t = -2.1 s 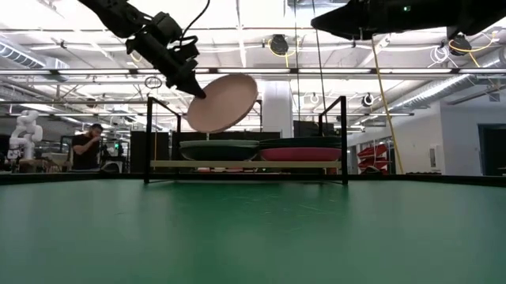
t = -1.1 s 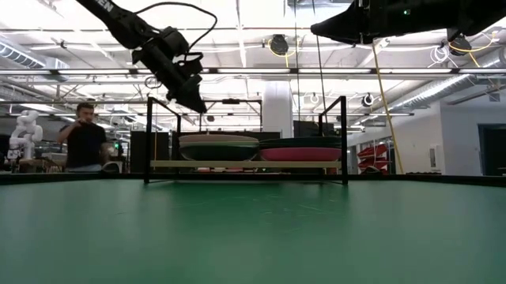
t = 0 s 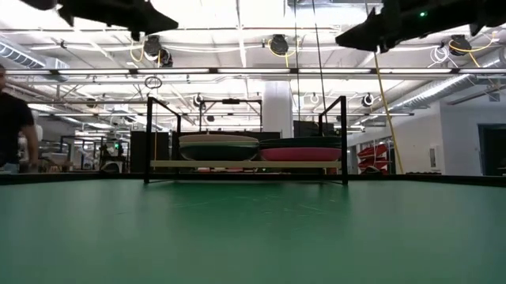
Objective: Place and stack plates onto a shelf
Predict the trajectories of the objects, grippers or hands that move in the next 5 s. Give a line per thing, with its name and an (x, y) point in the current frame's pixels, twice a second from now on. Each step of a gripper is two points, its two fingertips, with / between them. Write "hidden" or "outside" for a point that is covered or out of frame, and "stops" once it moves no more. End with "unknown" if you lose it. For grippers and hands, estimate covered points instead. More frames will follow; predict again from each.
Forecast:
robot's left gripper: (179, 25)/(180, 25) (161, 36)/(161, 36) (151, 30)/(151, 29) (120, 12)/(120, 12) (113, 24)/(113, 23) (120, 42)/(119, 42) (129, 59)/(129, 58) (126, 44)/(126, 43) (118, 44)/(117, 43) (115, 55)/(114, 54) (112, 55)/(111, 54)
robot's right gripper: (338, 38)/(339, 42) (361, 26)/(362, 31) (376, 22)/(376, 22) (399, 3)/(399, 3) (390, 31)/(390, 31) (389, 34)/(389, 34) (389, 40)/(389, 40) (388, 42)/(388, 42) (387, 55)/(387, 55) (386, 60)/(386, 60) (386, 64)/(386, 64)

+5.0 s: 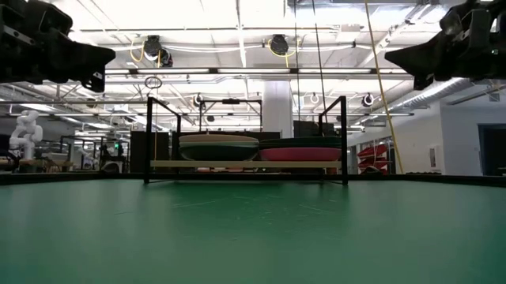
robot's right gripper: (386, 64)/(386, 64) (387, 80)/(387, 80) stops

